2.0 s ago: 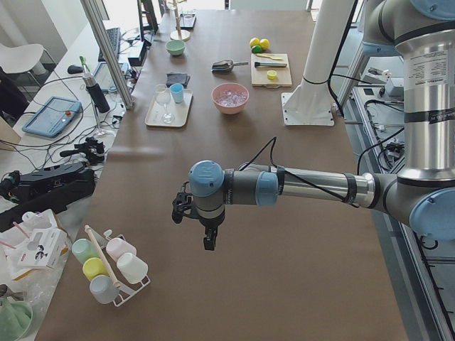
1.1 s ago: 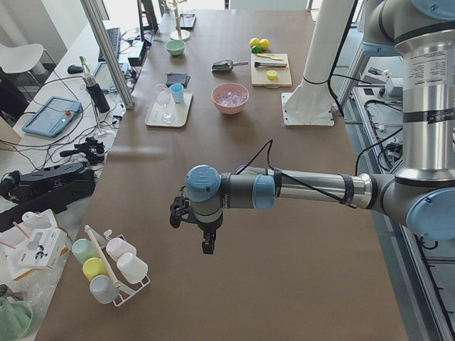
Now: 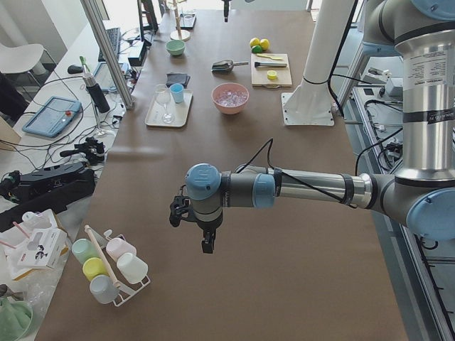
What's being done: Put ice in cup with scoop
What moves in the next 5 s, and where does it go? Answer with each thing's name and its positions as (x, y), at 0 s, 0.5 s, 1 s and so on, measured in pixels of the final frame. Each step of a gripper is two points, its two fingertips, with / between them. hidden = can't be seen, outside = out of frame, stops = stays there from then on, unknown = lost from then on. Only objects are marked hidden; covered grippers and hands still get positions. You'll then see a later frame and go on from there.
metal scoop: (227, 65) (227, 65) (227, 65) (227, 65) (227, 65) (227, 65) (227, 65) (227, 65) (227, 64) (222, 54) (216, 44)
robot's left gripper: (210, 248)/(214, 222) (206, 244)/(211, 218) (197, 223)/(205, 199) (192, 199)/(206, 180) (194, 178)/(211, 165) (195, 164)/(214, 155) (201, 152)/(221, 146) (208, 130)/(227, 130) (218, 126)/(237, 126) (219, 125)/(237, 125) (220, 119)/(237, 120)
robot's right gripper: (228, 22)/(229, 16) (233, 44)/(232, 37) (239, 59)/(240, 52) (242, 65)/(242, 57) (243, 68)/(243, 60) (244, 69)/(244, 62) (244, 68)/(244, 64) (244, 68)/(244, 64) (245, 66)/(245, 64) (242, 56)/(242, 55) (231, 41)/(230, 39)

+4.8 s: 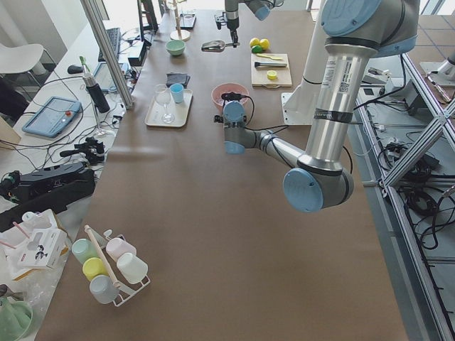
metal scoop: (217, 46) (216, 41) (215, 38) (217, 38) (224, 48) (231, 58) (236, 65) (237, 66) (238, 70) (238, 75) (239, 79)
robot's right gripper: (236, 48)/(235, 46) (230, 36)/(228, 35) (234, 28)/(232, 26) (234, 28)/(231, 26) (241, 40)/(238, 39) (244, 46)/(241, 45) (250, 44)/(247, 43) (250, 44)/(247, 43) (248, 45)/(244, 44) (248, 51)/(244, 50) (247, 53)/(244, 52)

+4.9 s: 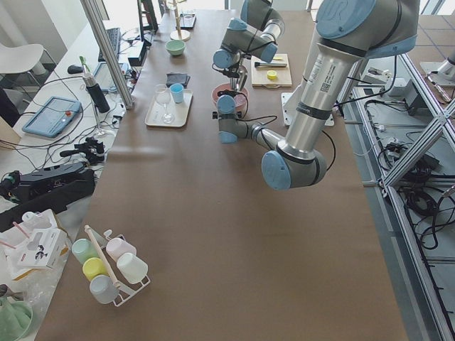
metal scoop: (239, 78) (237, 81) (236, 84) (234, 87) (234, 87) (235, 87) (236, 86) stops
robot's right gripper: (247, 53)/(244, 52) (245, 56)/(242, 55) (243, 61)/(240, 60) (242, 66)/(239, 65) (242, 68)/(239, 67) (241, 70)/(237, 70) (240, 72)/(236, 72) (241, 71)/(237, 70) (240, 73)/(236, 73) (240, 73)/(237, 73) (237, 70)/(233, 71)

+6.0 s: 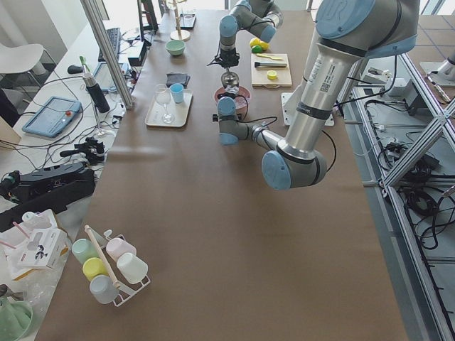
metal scoop: (230, 80) (222, 77) (214, 73) (206, 67) (200, 60) (199, 59) (198, 65) (197, 70) (196, 75) stops
small clump of ice cubes: (231, 87) (221, 84) (210, 79) (201, 70) (193, 61) (192, 59) (191, 65) (190, 71) (189, 77) stops
robot's left gripper: (219, 121)/(235, 121) (219, 121)/(235, 121) (219, 121)/(235, 121) (219, 121)/(235, 121) (223, 123)/(240, 123) (222, 132)/(240, 130) (209, 156)/(228, 151) (203, 184)/(220, 174) (203, 206)/(217, 190) (206, 221)/(216, 201) (209, 228)/(216, 205)
robot's right gripper: (230, 67)/(226, 68) (226, 64)/(223, 64) (225, 62)/(222, 61) (222, 63)/(220, 61) (221, 63)/(220, 61) (221, 64)/(221, 62) (221, 66)/(221, 64) (218, 70)/(218, 68) (217, 77)/(218, 75) (218, 75)/(219, 74) (213, 73)/(215, 72)

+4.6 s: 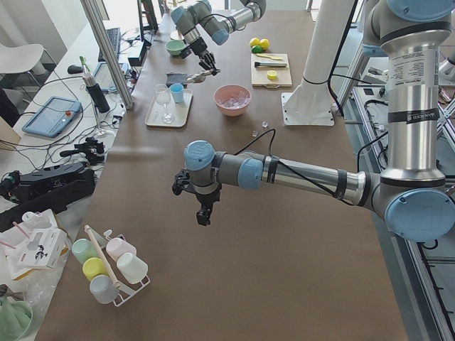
metal scoop: (198, 77) (197, 76) (195, 76) (193, 75) (192, 74) (192, 74) (192, 74) (198, 69) (209, 60) (219, 51) (222, 56)
robot's left gripper: (207, 222)/(216, 201) (209, 231)/(216, 208) (209, 241)/(214, 216) (212, 250)/(215, 224) (215, 256)/(217, 229) stops
robot's right gripper: (217, 75)/(218, 74) (213, 73)/(214, 72) (212, 72)/(214, 71) (212, 71)/(214, 70) (211, 69)/(213, 68) (211, 68)/(213, 67) (211, 69)/(213, 68) (214, 68)/(216, 67) (225, 60)/(226, 59) (239, 55)/(239, 53) (248, 61)/(248, 59)

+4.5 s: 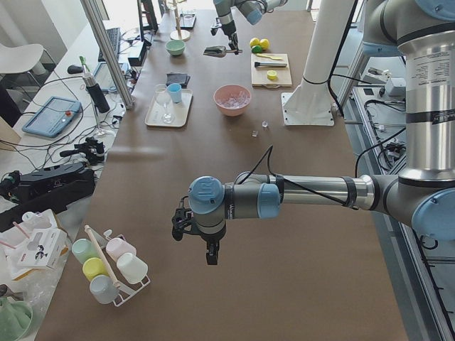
metal scoop: (219, 51) (222, 55) (224, 60) (227, 64) (226, 65) stops
robot's right gripper: (238, 55)/(239, 53) (248, 61)/(248, 59) (247, 63)/(247, 61) (245, 64)/(245, 63) (244, 65)/(244, 63) (242, 67)/(242, 66) (242, 69)/(242, 64) (237, 64)/(236, 55) (228, 45)/(228, 38) (231, 22)/(230, 15) (234, 8)/(234, 2)

